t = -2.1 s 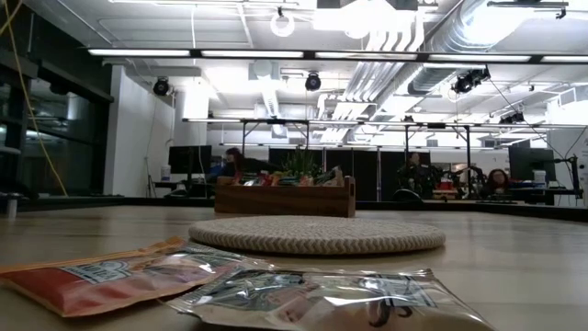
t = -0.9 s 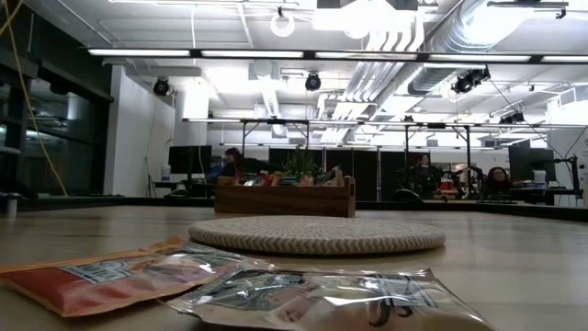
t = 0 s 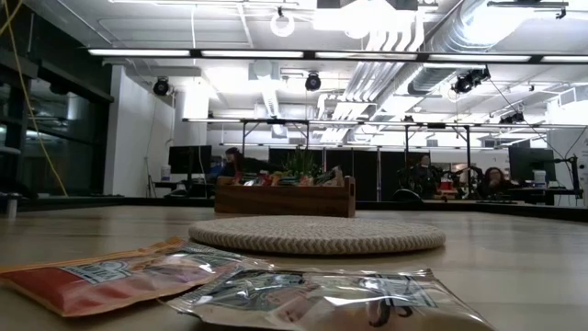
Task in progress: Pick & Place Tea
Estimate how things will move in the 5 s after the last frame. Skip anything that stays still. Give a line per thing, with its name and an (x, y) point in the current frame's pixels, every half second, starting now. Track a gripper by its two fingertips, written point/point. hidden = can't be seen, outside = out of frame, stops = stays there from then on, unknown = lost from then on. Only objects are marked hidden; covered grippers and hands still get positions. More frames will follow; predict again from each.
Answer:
small red tea packet: hidden hidden hidden hidden (322, 24) (304, 76) (287, 127) (285, 147) (284, 161) (288, 165) (292, 170)
robot's left gripper: outside outside outside outside (310, 23)/(310, 23) (282, 80)/(282, 80) (292, 112)/(292, 112) (294, 139)/(294, 139) (291, 149)/(291, 149) (293, 149)/(293, 149) (302, 163)/(302, 163)

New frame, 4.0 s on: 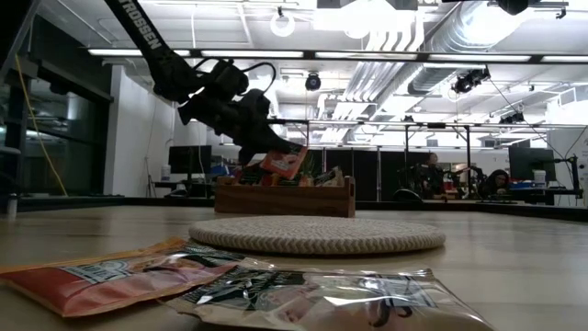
small red tea packet: (284, 161) (288, 165) (292, 170) (294, 178) stops
robot's left gripper: (291, 149)/(291, 149) (293, 149)/(293, 149) (302, 163)/(302, 163) (300, 166)/(301, 163) (305, 159)/(308, 150) (301, 89)/(300, 76) (273, 15)/outside outside outside outside outside

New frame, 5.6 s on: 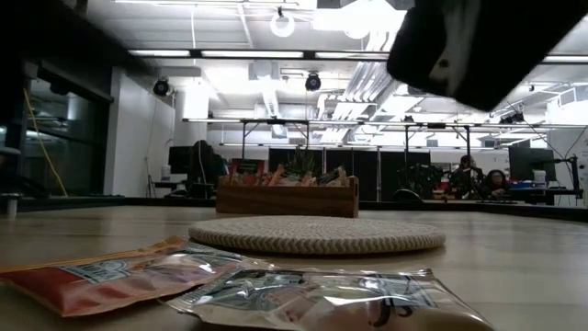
beige tea packet: (329, 302) (329, 302) (320, 290) (320, 286) (317, 285) (311, 286) (297, 277) (298, 285) (293, 201) (289, 136) hidden
orange-edged red tea packet: (124, 276) (124, 276) (124, 276) (124, 276) (125, 277) (150, 281) (190, 287) (208, 289) (212, 289) stops
robot's left gripper: (136, 25)/outside (129, 12)/outside (56, 106)/outside (141, 144)/(200, 63) (173, 206)/(236, 145) (159, 270)/(225, 216) (206, 288)/(278, 223) (221, 279)/(222, 278) (242, 157)/(242, 157) (222, 12)/(222, 12) outside
robot's right gripper: (474, 99)/(474, 99) (408, 159)/(408, 159) (447, 282)/(447, 282) (437, 305)/(437, 305) (435, 305)/(435, 305) (428, 301)/(428, 301) (406, 290)/(406, 290) (407, 290)/(407, 290) (432, 220)/(432, 220) outside outside

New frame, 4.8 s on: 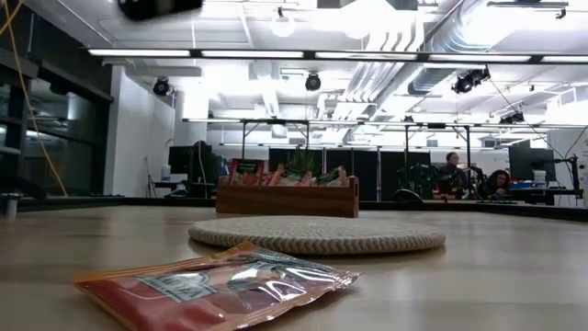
beige tea packet: hidden hidden hidden hidden hidden hidden hidden (320, 1) (350, 10) (387, 32) (367, 84)
robot's right gripper: outside outside outside outside outside outside outside outside outside (393, 13)/(393, 13) (374, 80)/(374, 80)

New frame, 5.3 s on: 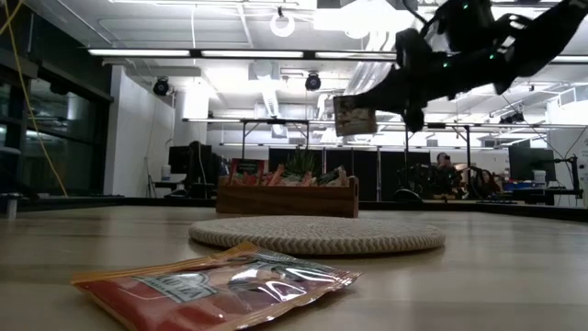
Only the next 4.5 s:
beige tea packet: (355, 115) (338, 140) (322, 165) (327, 181) (329, 188) (332, 188) (335, 187) (337, 181) stops
robot's left gripper: outside (266, 4)/outside (230, 28)/outside (204, 25)/outside stops
robot's right gripper: (355, 103)/(355, 103) (341, 127)/(341, 127) (319, 148)/(319, 148) (326, 164)/(326, 164) (333, 175)/(333, 175) (336, 177)/(336, 177) (332, 177)/(333, 177) (333, 163)/(333, 164) (333, 165)/(337, 168) (329, 143)/(338, 152)

